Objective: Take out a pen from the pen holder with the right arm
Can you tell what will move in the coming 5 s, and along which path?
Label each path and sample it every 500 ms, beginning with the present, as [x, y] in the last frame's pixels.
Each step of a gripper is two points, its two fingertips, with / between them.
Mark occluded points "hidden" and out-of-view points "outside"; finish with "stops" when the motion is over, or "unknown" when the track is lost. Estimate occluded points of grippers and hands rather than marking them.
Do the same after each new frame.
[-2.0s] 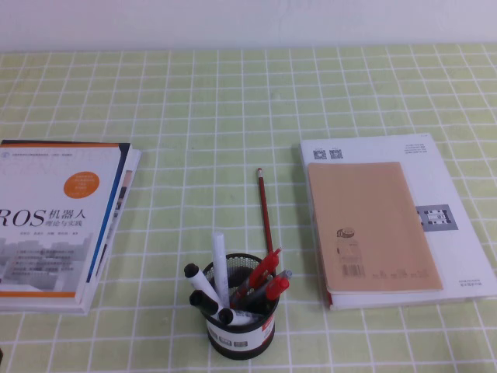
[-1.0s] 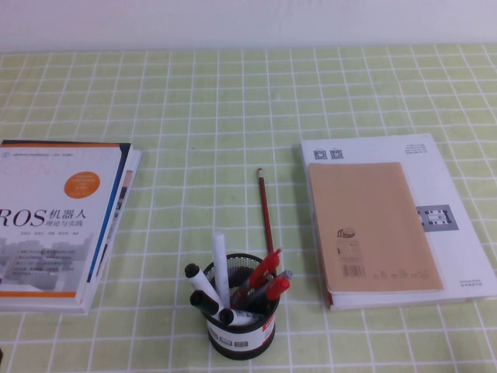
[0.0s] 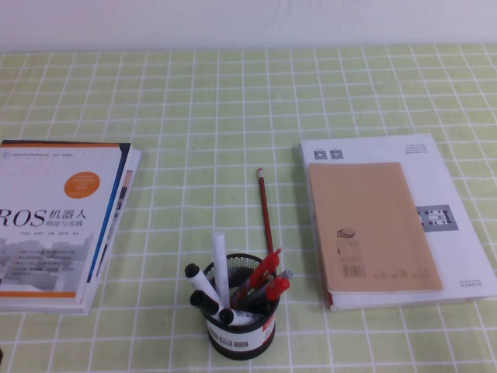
black robot gripper: outside outside outside [405, 247]/[411, 236] [297, 308]/[325, 274] [223, 320]/[256, 283] [213, 339]/[236, 298] [213, 330]/[237, 296] [212, 330]/[237, 296] [211, 318]/[239, 288] [216, 315]/[237, 293]

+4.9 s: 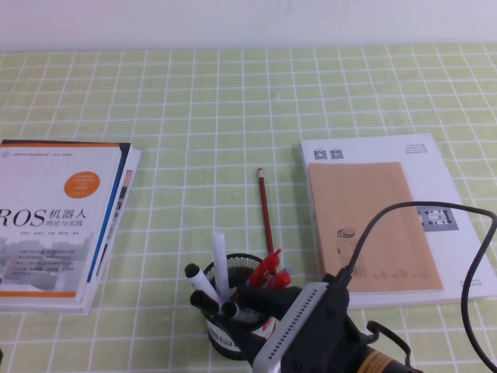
white marker with black cap: [245, 316] [243, 310] [236, 292] [239, 227] [264, 160] [272, 172] [274, 200] [276, 218] [277, 220] stops
black mesh pen holder: [240, 306] [237, 309] [230, 315] stops
black robot gripper: [215, 317]/[237, 293] [219, 304]/[236, 286] [218, 275]/[234, 258] [216, 195]/[233, 179] [245, 115]/[264, 103] [252, 124]/[269, 115] [259, 162]/[273, 157] [261, 185]/[276, 181] [256, 151]/[270, 161] [269, 137]/[282, 155] [352, 203]/[364, 204]

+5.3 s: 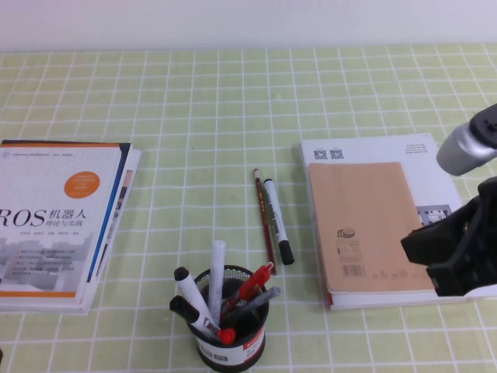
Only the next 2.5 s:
black robot gripper: [402, 242]/[413, 233] [465, 244]/[472, 232] outside outside outside outside

